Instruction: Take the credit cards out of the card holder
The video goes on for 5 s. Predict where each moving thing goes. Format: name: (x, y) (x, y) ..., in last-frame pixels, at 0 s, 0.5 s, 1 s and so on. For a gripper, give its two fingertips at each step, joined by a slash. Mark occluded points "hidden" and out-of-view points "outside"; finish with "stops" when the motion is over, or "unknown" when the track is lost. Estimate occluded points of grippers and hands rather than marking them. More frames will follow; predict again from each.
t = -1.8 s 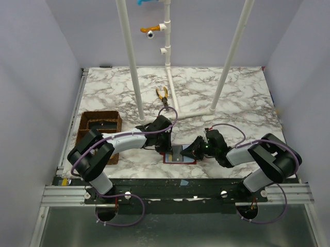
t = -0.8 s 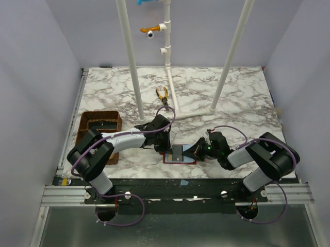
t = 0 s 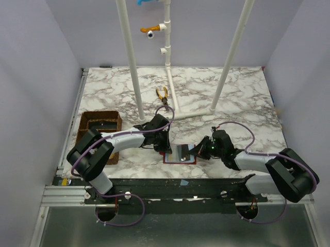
black credit card: (183, 152) (186, 151) (187, 148) (184, 143) (180, 140) (176, 137) (174, 137) (170, 137) (152, 132) (136, 124) (118, 121)
robot's left gripper: (171, 151)/(171, 151) (169, 152)/(169, 152) (167, 150)/(169, 150) (165, 142)/(176, 139) (169, 142)/(177, 137) (174, 140)/(177, 137) (176, 137)/(176, 137) (170, 138)/(170, 138) (153, 133)/(153, 133) (138, 125)/(138, 125) (119, 119)/(119, 119)
robot's right gripper: (189, 152)/(189, 152) (192, 149)/(192, 149) (192, 147)/(192, 147) (188, 141)/(188, 141) (183, 137)/(183, 137) (181, 135)/(181, 135) (180, 133)/(185, 140) (186, 127)/(195, 136) (193, 127)/(205, 135) (200, 119)/(212, 130) (197, 110)/(212, 119)

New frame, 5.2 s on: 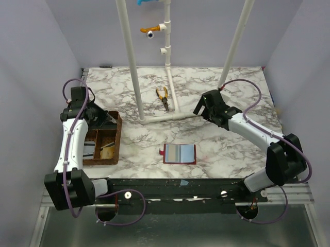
black credit card: (110, 119) (104, 119) (101, 120) (102, 124) stops
robot's left gripper: (111, 118)/(111, 118) (100, 115)/(100, 115) (96, 115)/(96, 115) (93, 121)/(96, 110) (95, 121)/(101, 108) (113, 126)/(123, 116) (137, 142)/(149, 138) (149, 152)/(161, 151) (152, 151)/(163, 149) stops
robot's right gripper: (197, 110)/(212, 118) (195, 108)/(210, 113) (192, 108)/(208, 113) (191, 108)/(207, 112) (190, 109)/(206, 113) (184, 116)/(200, 120) (176, 133)/(193, 135) (176, 148)/(191, 149) (176, 149)/(180, 149) (174, 151)/(179, 151) (178, 152)/(178, 152)

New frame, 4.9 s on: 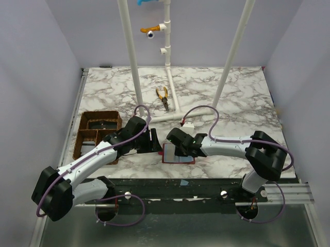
robot's left gripper: (153, 151)/(162, 150) (158, 152)/(160, 151) (166, 153)/(166, 153) (168, 153)/(168, 153) (171, 153)/(171, 153) (174, 153)/(174, 153) (176, 153)/(176, 153) (181, 154)/(181, 154) (184, 155)/(184, 155) (184, 155)/(184, 155) (186, 153)/(186, 153)
robot's right gripper: (177, 152)/(178, 152) (180, 153)/(180, 153) (180, 154)/(180, 154) (180, 154)/(180, 154) (180, 154)/(180, 154) (180, 153)/(181, 154) (180, 150)/(184, 151) (185, 148)/(189, 148) (183, 156)/(184, 156) (177, 159)/(178, 159) (183, 157)/(184, 157)

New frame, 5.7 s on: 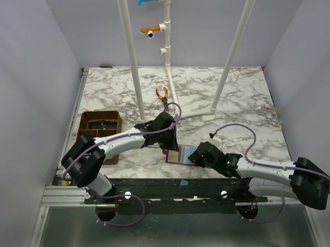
gold credit card: (176, 153) (176, 153) (177, 153) (178, 153) (179, 153) (179, 153) (179, 153) (181, 153) (184, 153) (187, 151) (189, 147)
robot's left gripper: (179, 150)/(179, 150) (174, 152)/(174, 152) (172, 152)/(172, 152) (174, 152)/(174, 152) (175, 153)/(175, 153) (175, 153)/(175, 153) (175, 153)/(175, 153) (175, 153)/(175, 153) (174, 152)/(174, 152) (172, 152)/(172, 152) (169, 150)/(172, 150)
robot's right gripper: (189, 157)/(192, 158) (184, 152)/(187, 153) (183, 153)/(185, 154) (183, 152)/(184, 152) (184, 151)/(185, 151) (186, 152)/(186, 152) (184, 152)/(184, 152) (187, 152)/(187, 152) (190, 150)/(190, 150) (193, 149)/(193, 149) (193, 144)/(193, 144)

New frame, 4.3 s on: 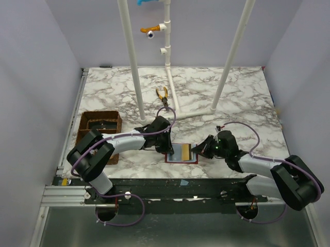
gold credit card: (187, 152) (188, 149) (187, 145) (183, 141) (180, 137) (172, 135) (162, 135) (146, 133) (122, 132) (108, 144) (107, 149)
robot's left gripper: (173, 152)/(173, 152) (170, 153)/(170, 153) (168, 142)/(178, 140) (171, 137)/(179, 134) (176, 136)/(180, 134) (179, 136)/(179, 136) (170, 140)/(170, 140) (145, 134)/(145, 134) (122, 133)/(122, 133) (107, 141)/(107, 141) (98, 149)/(107, 142)
robot's right gripper: (192, 150)/(192, 150) (194, 147)/(194, 147) (191, 139)/(191, 139) (186, 133)/(186, 133) (185, 132)/(185, 132) (185, 133)/(185, 134) (186, 126)/(192, 134) (191, 123)/(200, 134) (202, 119)/(210, 132) (199, 112)/(208, 126) (197, 112)/(207, 125)

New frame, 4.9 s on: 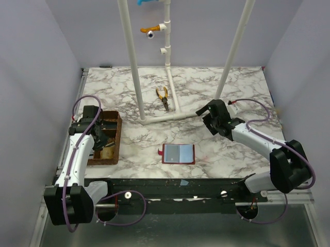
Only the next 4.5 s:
robot's left gripper: (102, 147)/(104, 145) (97, 148)/(109, 139) (99, 144)/(111, 135) (111, 141)/(125, 133) (133, 141)/(147, 138) (149, 149)/(160, 147) (160, 150)/(166, 149) (162, 154)/(164, 154) (160, 155)/(161, 155) (160, 155)/(160, 155)
robot's right gripper: (198, 112)/(207, 125) (196, 111)/(206, 124) (195, 110)/(205, 122) (195, 111)/(206, 123) (195, 116)/(208, 126) (194, 128)/(208, 136) (180, 138)/(194, 144) (169, 149)/(181, 151) (169, 151)/(180, 151) (172, 152)/(178, 152)

